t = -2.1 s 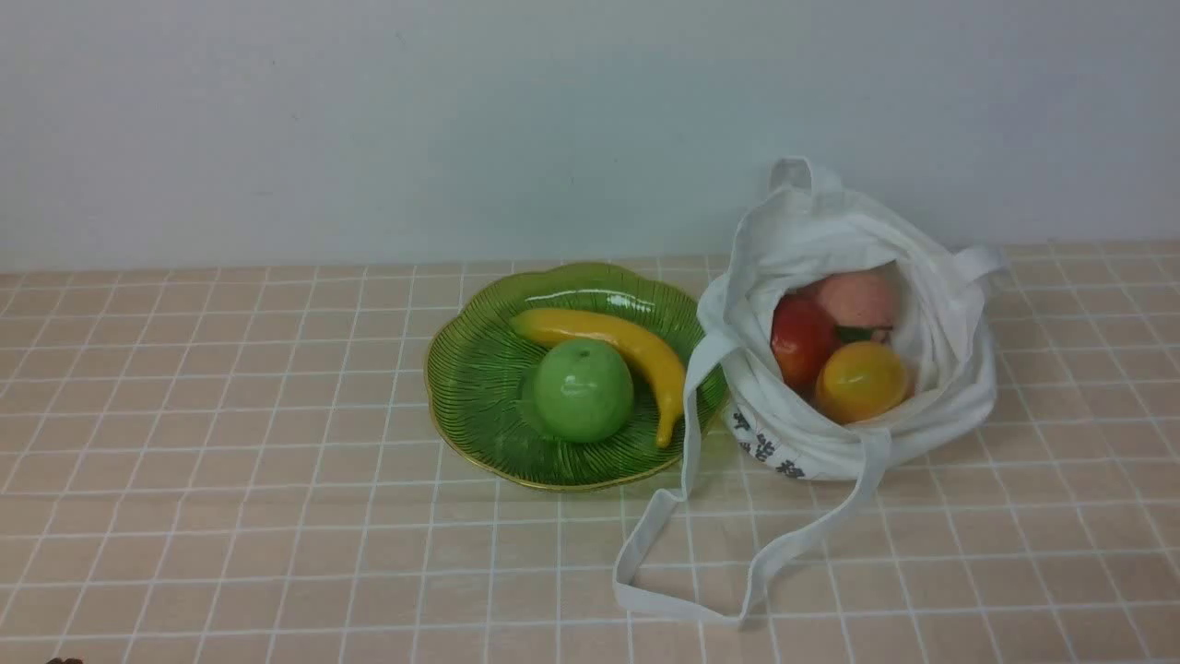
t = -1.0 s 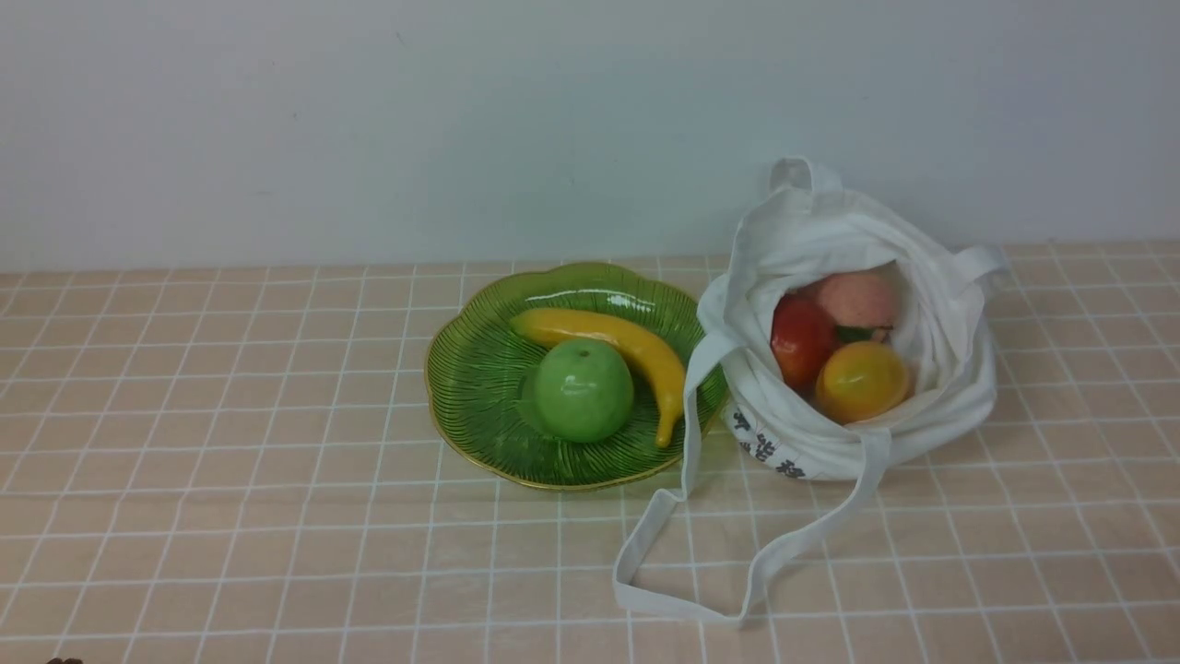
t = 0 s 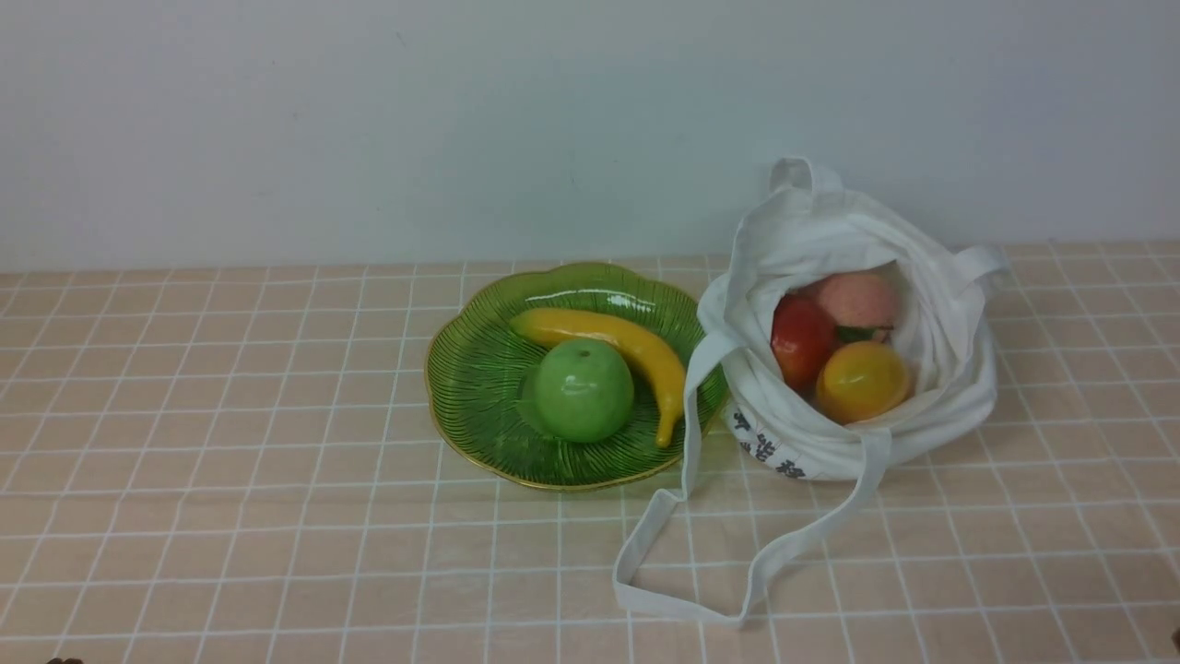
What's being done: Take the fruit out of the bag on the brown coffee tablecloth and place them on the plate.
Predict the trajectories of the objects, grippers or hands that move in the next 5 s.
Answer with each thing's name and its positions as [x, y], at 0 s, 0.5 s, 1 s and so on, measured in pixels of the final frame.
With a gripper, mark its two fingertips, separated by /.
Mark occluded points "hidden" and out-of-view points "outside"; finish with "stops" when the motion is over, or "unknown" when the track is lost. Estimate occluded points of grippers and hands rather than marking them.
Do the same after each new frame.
robot's right gripper: outside outside outside [1102, 492]/[1102, 492] [886, 376]/[918, 367] [822, 348]/[892, 321] [832, 409]/[904, 380] [838, 408]/[899, 383] [886, 330]/[890, 329] [876, 328]/[893, 327] [824, 351]/[913, 352]

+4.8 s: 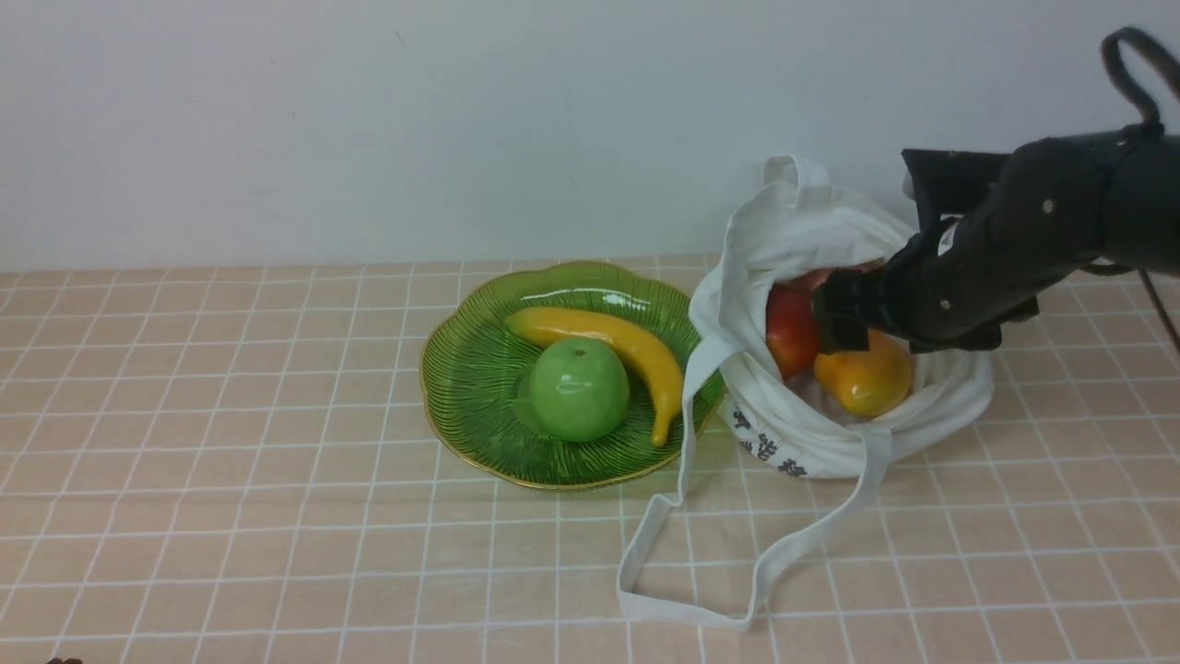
orange-yellow mango: [863, 371] [865, 376] [909, 333] [809, 316] [673, 304] [537, 293] [490, 361] stops
robot's right gripper: [831, 340]/[908, 339] [824, 375]/[908, 375] [858, 337]/[933, 333] [752, 260]/[826, 255] [574, 331]/[639, 310] [547, 305]/[621, 275] [700, 171]/[711, 166] [1097, 185]/[1097, 185] outside outside outside

